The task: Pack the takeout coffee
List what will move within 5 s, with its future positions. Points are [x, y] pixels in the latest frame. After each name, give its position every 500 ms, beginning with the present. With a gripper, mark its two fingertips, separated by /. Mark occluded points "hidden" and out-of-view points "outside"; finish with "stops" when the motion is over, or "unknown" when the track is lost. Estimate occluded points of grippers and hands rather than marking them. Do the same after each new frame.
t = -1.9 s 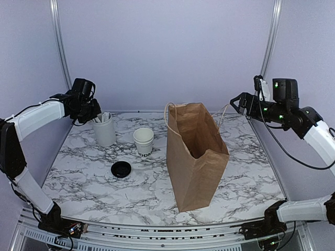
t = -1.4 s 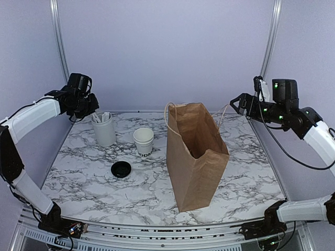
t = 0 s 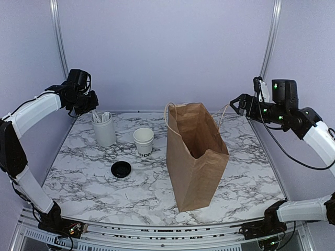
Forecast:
white wrapped straw: [100, 125] [98, 122] [97, 115] [97, 120] [98, 122] [99, 121] [96, 116] [91, 105] [90, 90] [113, 69] [151, 70]
robot's left gripper: [93, 107]/[95, 106] [93, 107]/[95, 106] [86, 105]/[91, 103] [91, 103]/[98, 101] [94, 105]/[100, 104] [96, 103]/[97, 103] [92, 93]/[93, 93] [88, 85]/[88, 85] [83, 67]/[83, 67] [94, 43]/[95, 43] [136, 40]/[137, 40]

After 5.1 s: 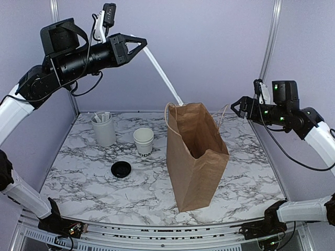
white wrapped straw: [160, 71] [182, 94] [186, 121] [189, 148] [192, 165] stops
robot's left gripper: [145, 42]/[146, 42] [178, 67]/[180, 68] [183, 78]/[186, 79] [178, 76]/[190, 80] [164, 73]/[190, 79] [108, 87]/[131, 84] [77, 130]/[96, 123] [71, 144]/[87, 134] [56, 140]/[74, 131] [51, 146]/[69, 138] [57, 142]/[75, 137]
robot's right gripper: [232, 106]/[248, 113] [232, 106]/[248, 113] [232, 106]/[247, 113] [232, 107]/[247, 113] [231, 107]/[247, 114] [234, 111]/[251, 118] [238, 134]/[257, 138] [254, 145]/[272, 149] [246, 140]/[265, 141] stops

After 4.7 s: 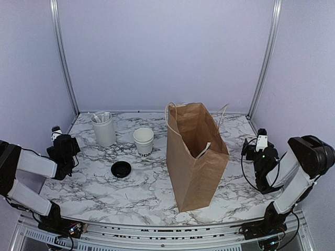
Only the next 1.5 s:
robot's left gripper: [53, 147]/[70, 140] [60, 140]/[79, 136] stops

